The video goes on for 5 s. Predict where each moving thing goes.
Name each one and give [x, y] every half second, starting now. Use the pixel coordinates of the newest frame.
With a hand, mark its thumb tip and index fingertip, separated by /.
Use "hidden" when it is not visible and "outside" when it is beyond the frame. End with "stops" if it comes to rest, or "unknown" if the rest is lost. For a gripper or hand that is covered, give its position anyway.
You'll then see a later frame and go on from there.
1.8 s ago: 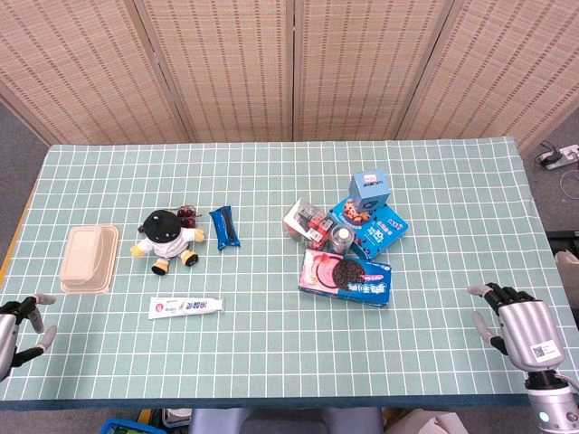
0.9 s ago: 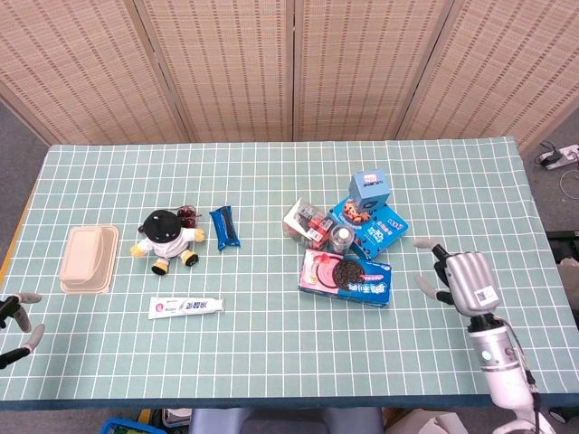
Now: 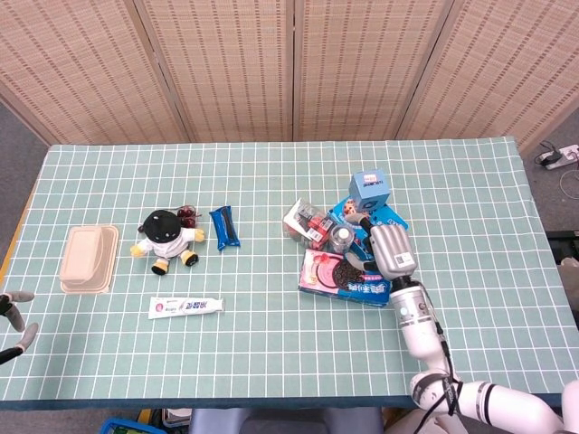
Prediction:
clear test tube with white cap: [340, 239] [340, 238] [339, 238] [340, 236] [340, 236] [337, 242] [332, 246] [328, 248] [324, 256] [318, 267] [315, 274]
right robot hand: [346, 254]/[346, 218] [339, 248]/[339, 224] [334, 241]/[332, 231] [335, 237]/[331, 229] [333, 235]/[328, 228] [328, 241]/[321, 233] [327, 251]/[316, 249] [327, 257]/[316, 258] [325, 263]/[313, 267] [319, 274]/[307, 278] [316, 281]/[304, 283]

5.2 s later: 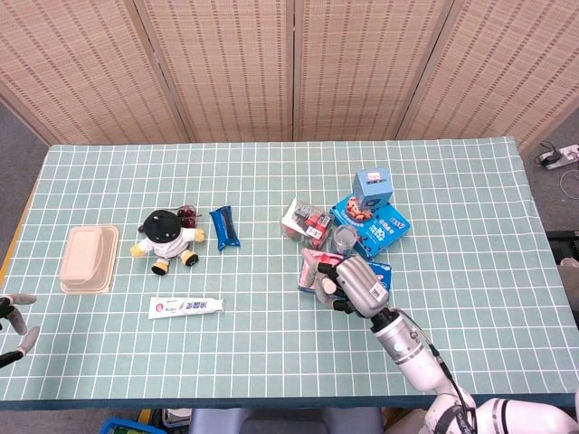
clear test tube with white cap: [318, 271] [313, 277] [319, 273] [309, 283] [311, 281] [313, 278] [333, 255] [359, 238] [368, 236] [366, 237] [357, 236]
right robot hand: [318, 281]/[307, 281] [314, 286]/[303, 288] [318, 284]/[308, 284] [311, 289]/[300, 294] [313, 289]/[302, 295] [315, 286]/[303, 290] [334, 263]/[322, 267] [357, 244]/[345, 246] [365, 240]/[352, 242] [363, 240]/[351, 242] [354, 240]/[343, 241]

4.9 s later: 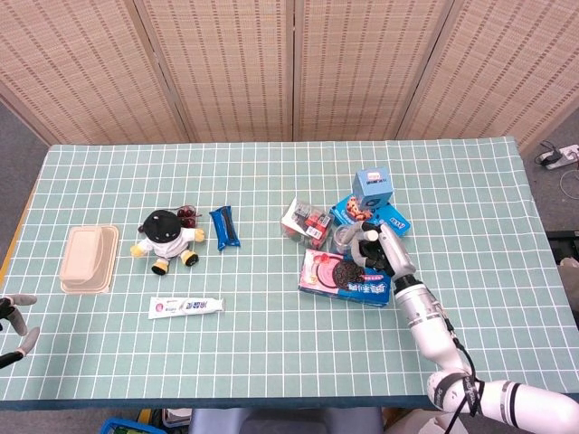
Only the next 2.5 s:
clear test tube with white cap: [358, 236] [352, 236] [347, 238] stops
right robot hand: [355, 241]/[344, 241] [349, 240]/[338, 240] [343, 245]/[334, 239] [328, 262]/[328, 230] [344, 260]/[346, 213] [378, 271]/[385, 208]

